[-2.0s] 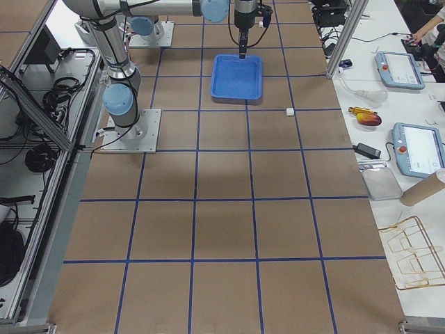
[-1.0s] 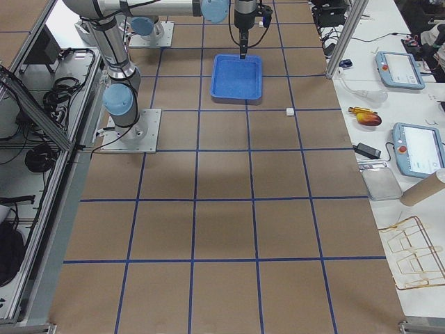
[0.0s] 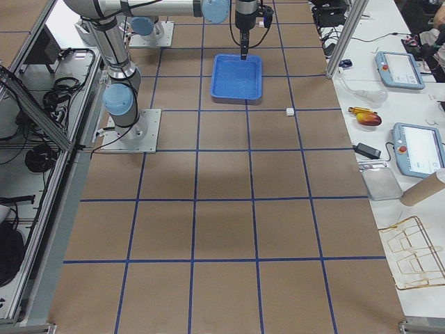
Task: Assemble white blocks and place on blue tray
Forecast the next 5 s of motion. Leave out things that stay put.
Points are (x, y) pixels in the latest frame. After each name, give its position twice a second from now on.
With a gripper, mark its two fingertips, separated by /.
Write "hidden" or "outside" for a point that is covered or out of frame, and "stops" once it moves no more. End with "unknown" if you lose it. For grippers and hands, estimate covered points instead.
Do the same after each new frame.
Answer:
robot's left gripper: outside outside outside outside/(252, 5) (258, 9)/(258, 16) (260, 17)/(260, 24) (260, 21)/(260, 28) (262, 21)/(262, 27) (262, 23)/(262, 28) (262, 24)/(262, 26) (264, 22)/(264, 25)
robot's right gripper: (243, 45)/(243, 59) (244, 45)/(244, 59) (248, 45)/(255, 59) (267, 62)/(285, 69) (286, 87)/(305, 91) (290, 111)/(309, 113) (286, 117)/(303, 118) (279, 109)/(295, 109) (280, 109)/(296, 109) (279, 110)/(294, 110) (283, 109)/(290, 109)

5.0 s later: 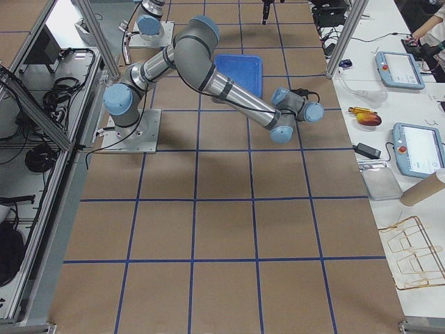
white block: (264, 22) (258, 39) hidden hidden hidden hidden hidden hidden hidden hidden hidden
robot's left gripper: (264, 22)/(264, 25) (261, 35)/(261, 38) (248, 55)/(248, 58) (237, 68)/(237, 71) (234, 74)/(234, 77) (234, 75)/(234, 78) (234, 73)/(234, 79) (240, 60)/(240, 70) (250, 34)/(252, 43) (250, 6)/(251, 14) outside/(246, 1)
robot's right gripper: (283, 109)/(290, 109) (281, 100)/(288, 99) (259, 86)/(266, 86) (238, 84)/(245, 83) (234, 86)/(241, 86) (235, 85)/(242, 85) (235, 85)/(242, 85) (235, 84)/(241, 84) (234, 80)/(241, 81) stops

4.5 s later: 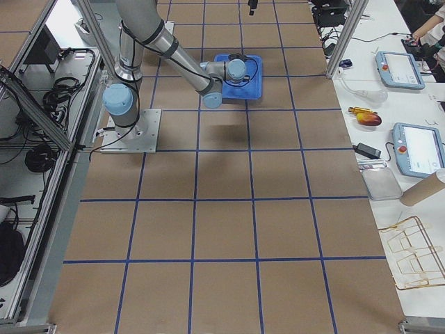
robot's left gripper: (250, 7)/(251, 15) outside/(247, 2) outside stops
robot's right gripper: (233, 79)/(239, 80) (232, 79)/(238, 79) (231, 79)/(238, 79) (231, 78)/(237, 78) (231, 78)/(237, 78) (231, 78)/(237, 79) (227, 78)/(239, 80) (236, 76)/(252, 78) (245, 63)/(263, 67) (244, 45)/(260, 54) (247, 40)/(253, 53)

